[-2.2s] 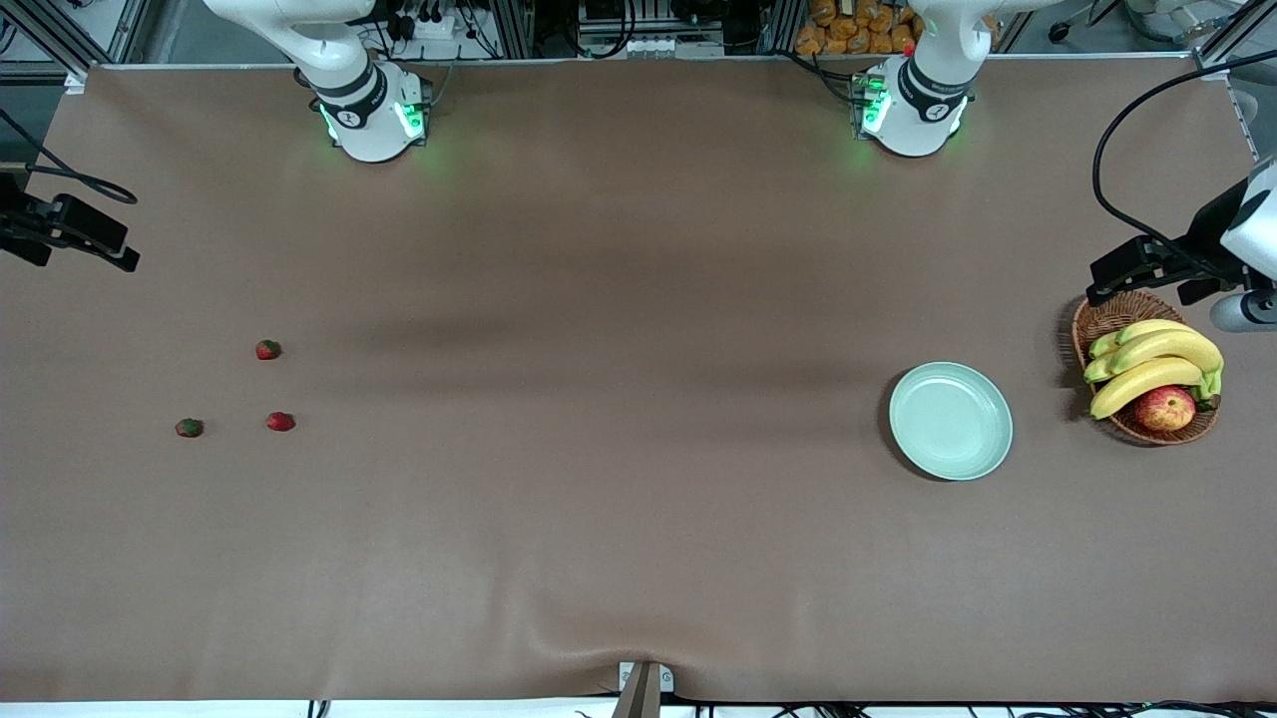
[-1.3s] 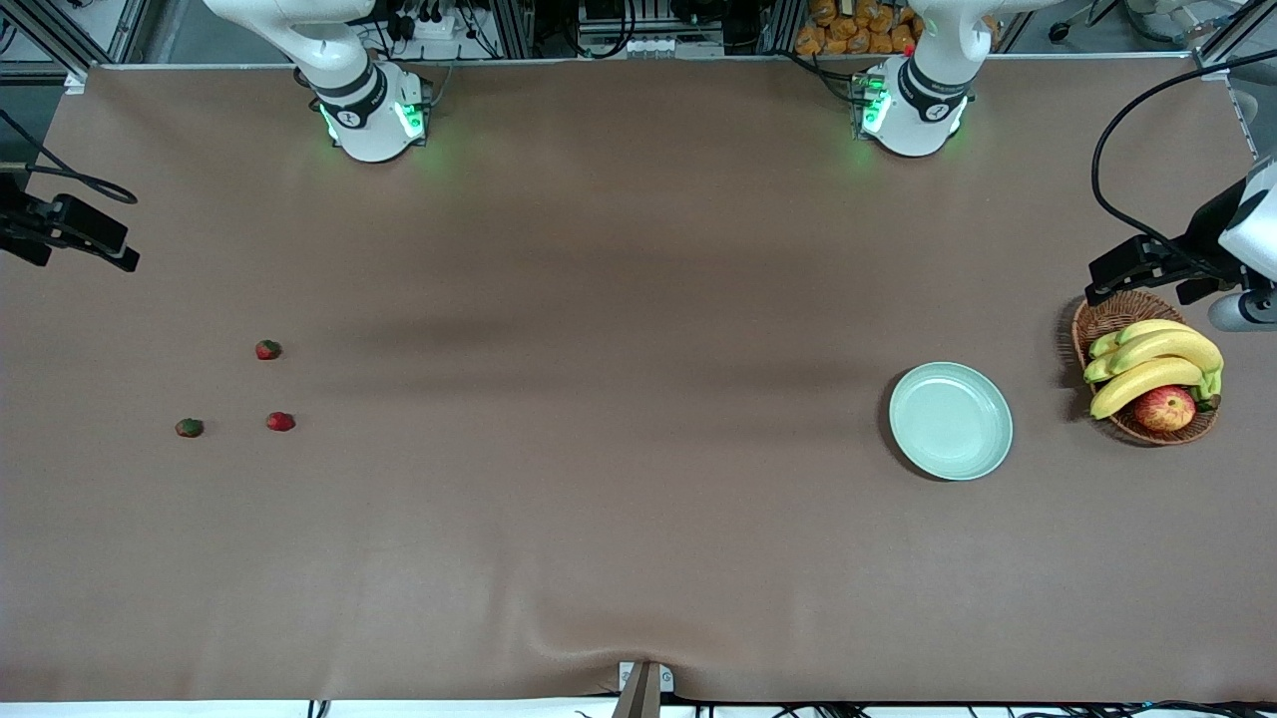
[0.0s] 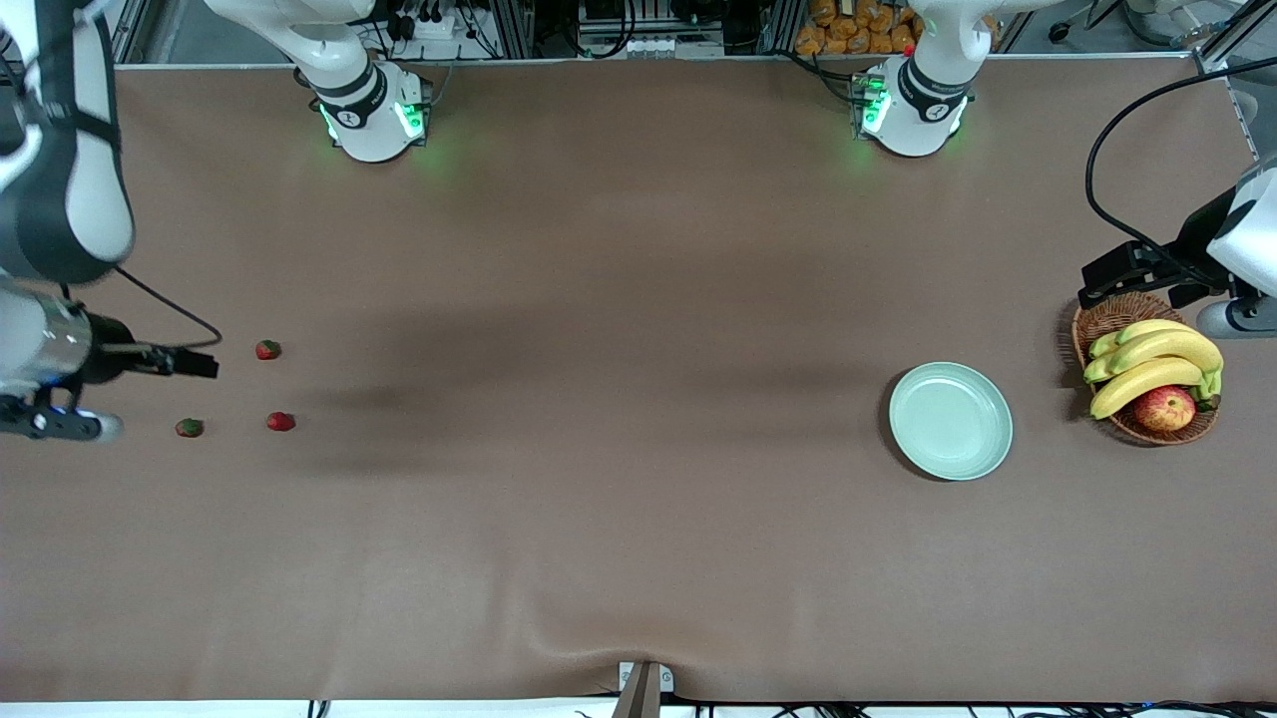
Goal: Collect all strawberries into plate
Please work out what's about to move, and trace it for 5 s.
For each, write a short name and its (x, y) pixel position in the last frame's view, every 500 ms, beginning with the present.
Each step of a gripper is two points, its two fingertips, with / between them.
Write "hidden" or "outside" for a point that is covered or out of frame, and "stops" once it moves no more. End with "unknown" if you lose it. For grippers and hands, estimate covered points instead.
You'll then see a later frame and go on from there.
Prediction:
red strawberry: (281, 421) hidden hidden hidden hidden hidden hidden (339, 441) (493, 427) hidden hidden
robot's left gripper: (1084, 303)/(1167, 301) (1086, 304)/(1169, 301) (1087, 304)/(1170, 301) (1087, 304)/(1170, 301) (1089, 304)/(1171, 302) (1090, 305)/(1172, 302) (1088, 305)/(1170, 302) (1080, 305)/(1162, 303) (1077, 306)/(1159, 304) (1074, 306)/(1156, 305) (1039, 310)/(1120, 312)
robot's right gripper: (145, 362)/(211, 369) (193, 399)/(249, 406) (234, 412)/(285, 419) (249, 411)/(298, 417) (250, 412)/(299, 418) (272, 416)/(295, 418) (269, 422)/(289, 425) (319, 447)/(343, 445) (480, 434)/(502, 427) (600, 426)/(622, 422) (650, 420)/(670, 415)

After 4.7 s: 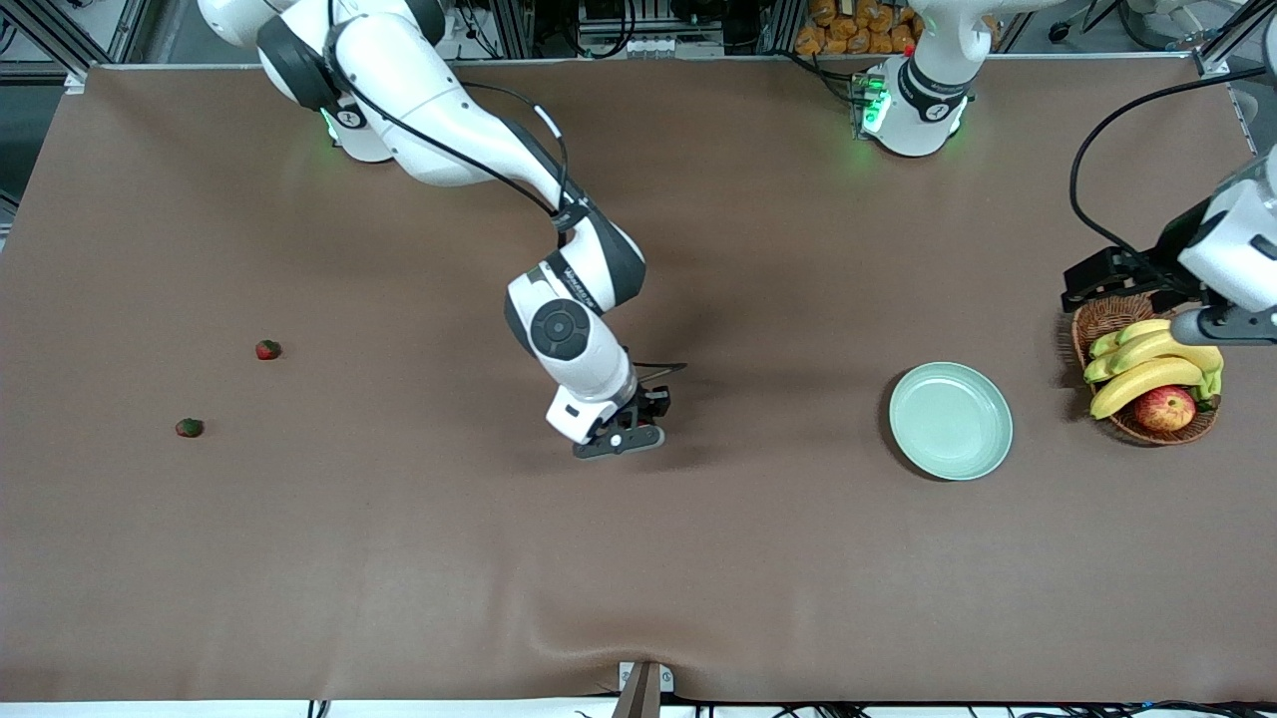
robot's left gripper: (1067, 306)/(1149, 306) (1038, 311)/(1119, 314) (1038, 317)/(1118, 319) (956, 357)/(1030, 363) (755, 408)/(817, 404) (674, 408)/(727, 402) (674, 408)/(718, 405) (687, 410)/(714, 410) (689, 415)/(709, 416) (753, 431)/(775, 430) (902, 427)/(926, 425)
robot's right gripper: (628, 426)/(649, 421) (668, 411)/(688, 405) (680, 405)/(707, 396) (654, 426)/(707, 411) (508, 445)/(568, 443) (318, 428)/(377, 436) (226, 392)/(281, 401) (211, 369)/(260, 375) (235, 344)/(281, 350) stops

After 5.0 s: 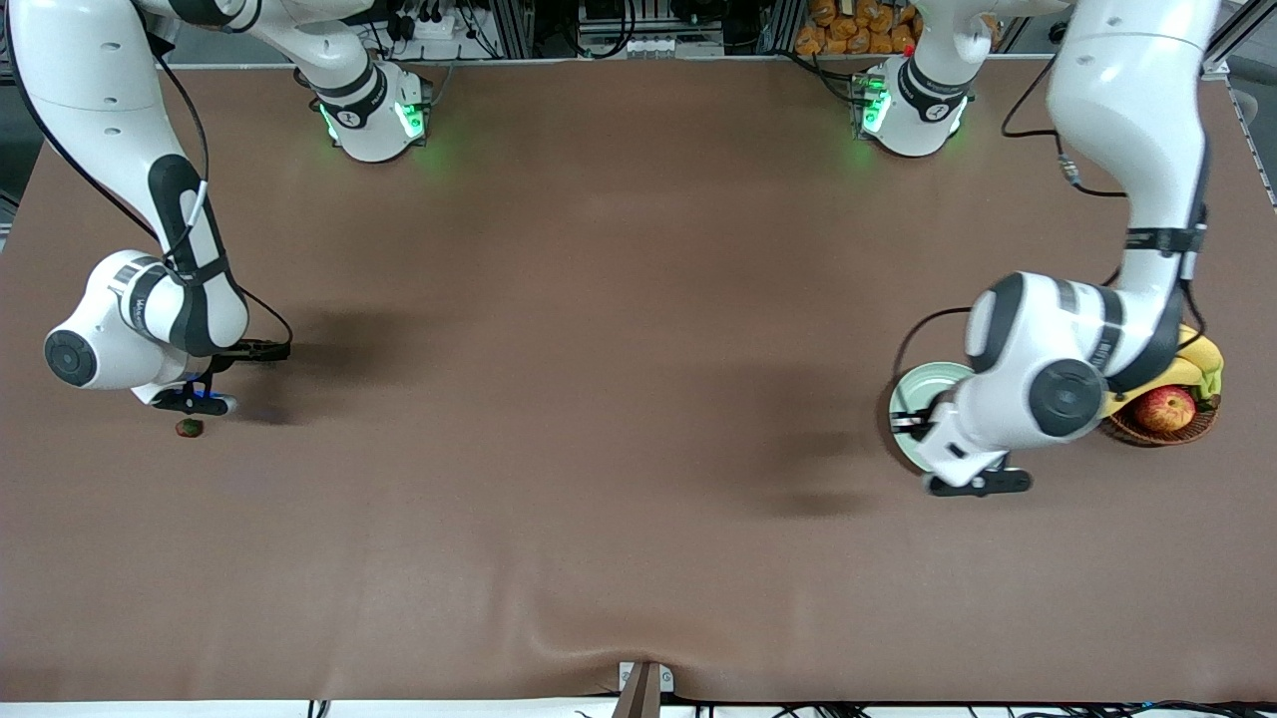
red and green strawberry: hidden hidden hidden hidden hidden (463, 429) (497, 425) hidden hidden hidden (706, 413)
robot's left gripper: (906, 426)/(929, 425) (934, 424)/(956, 423) (930, 429)/(979, 425) (980, 438)/(1045, 431) (1011, 421)/(1083, 413) (1009, 410)/(1082, 403) (985, 412)/(1057, 406) (952, 425)/(1021, 423) (924, 435)/(990, 434) (889, 443)/(953, 446) (825, 445)/(884, 444)
robot's right gripper: (239, 343)/(285, 348) (241, 342)/(287, 347) (248, 341)/(286, 345) (261, 345)/(277, 346) (271, 400)/(289, 398) (396, 433)/(415, 426) (519, 426)/(537, 417) (600, 419)/(617, 410) (660, 411)/(675, 400) (683, 411)/(697, 398) (672, 433)/(709, 398)

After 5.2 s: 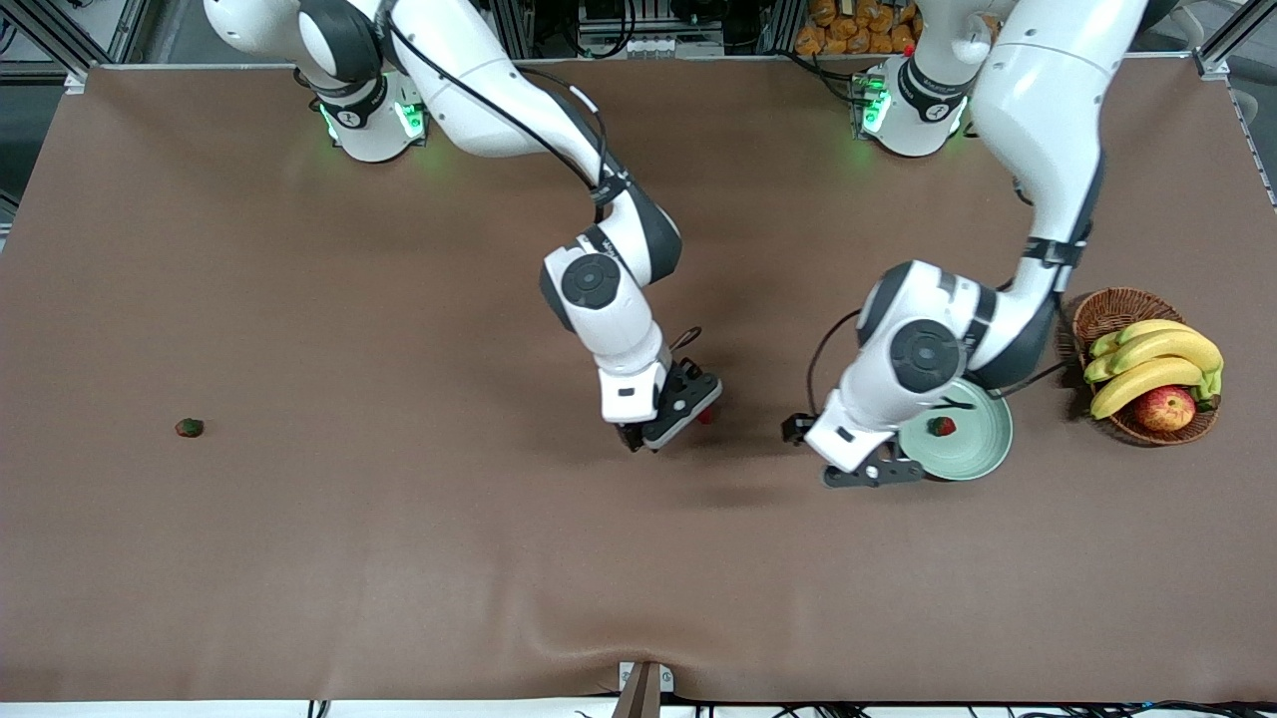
red and green strawberry: (706, 413) (706, 413) hidden hidden hidden hidden hidden (915, 392) stops
robot's left gripper: (797, 441)/(855, 437) (711, 421)/(764, 411) (678, 417)/(720, 405) (689, 417)/(706, 412) (752, 446)/(770, 441) (899, 436)/(919, 435) (907, 411)/(928, 410) (906, 419)/(961, 416) (940, 441)/(1002, 436) (999, 422)/(1071, 414) (1021, 399)/(1096, 390)
robot's right gripper: (655, 447)/(696, 410) (563, 466)/(616, 431) (412, 450)/(473, 422) (273, 432)/(334, 416) (152, 427)/(212, 424) (134, 442)/(190, 434) (147, 442)/(200, 431) (160, 441)/(211, 432) (160, 441)/(211, 432) (160, 435)/(209, 425) (175, 436)/(201, 431)

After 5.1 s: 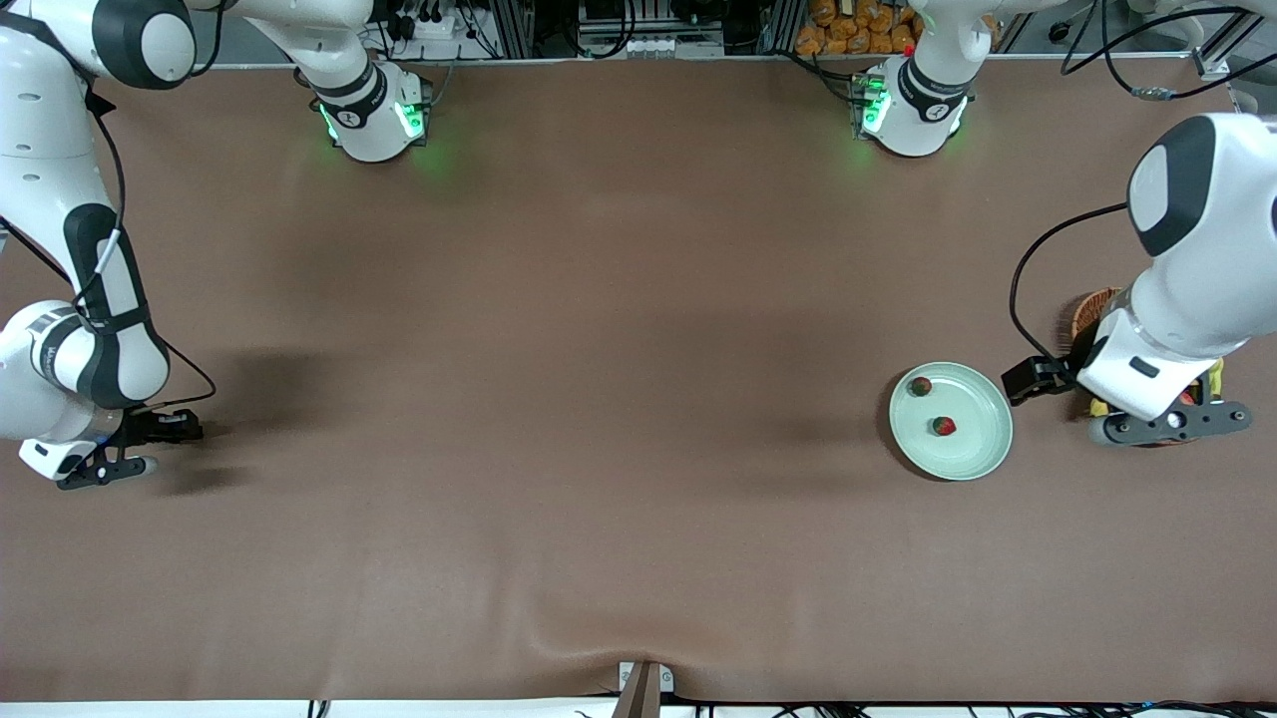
robot's left gripper: (1015, 400)/(1090, 391) (1009, 402)/(1083, 393) (1000, 401)/(1072, 393) (996, 403)/(1067, 394) (990, 403)/(1061, 395) (956, 410)/(1025, 406) (888, 422)/(954, 423) (746, 409)/(805, 404) (652, 407)/(706, 407) (663, 409)/(706, 411) (665, 418)/(695, 419)
robot's right gripper: (177, 437)/(198, 432) (199, 463)/(219, 455) (348, 500)/(367, 485) (532, 480)/(549, 465) (627, 450)/(644, 436) (675, 433)/(693, 419) (644, 462)/(691, 431) (507, 472)/(567, 447) (286, 440)/(353, 427) (141, 349)/(209, 343) (111, 303)/(182, 300)

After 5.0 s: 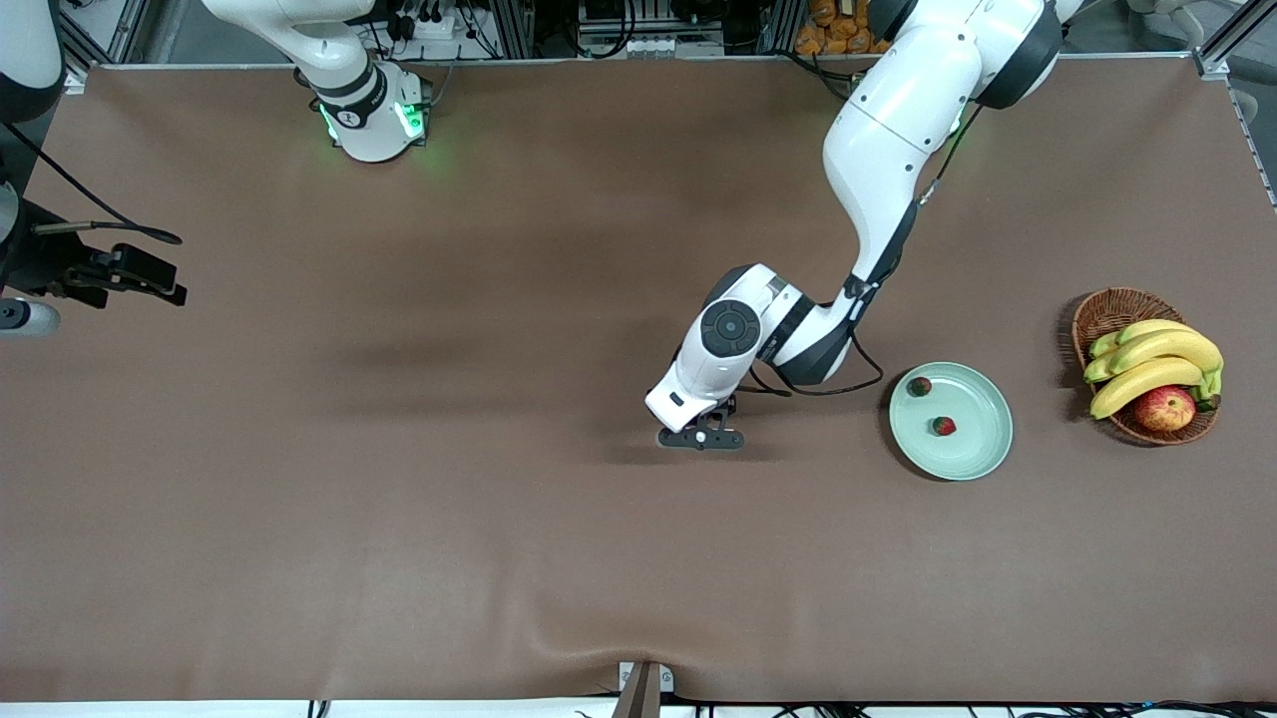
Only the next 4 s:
robot's left gripper: (666, 418)/(695, 419) (681, 434)/(699, 435) (825, 435)/(846, 436) (960, 418)/(979, 419) (950, 420)/(1002, 423) (1034, 436)/(1105, 436) (1080, 379)/(1162, 378) (1066, 325)/(1148, 326) (1064, 292)/(1146, 293)
robot's right gripper: (110, 302)/(182, 299) (104, 282)/(177, 282) (72, 274)/(146, 275) (54, 269)/(133, 270) (50, 279)/(129, 279) stops

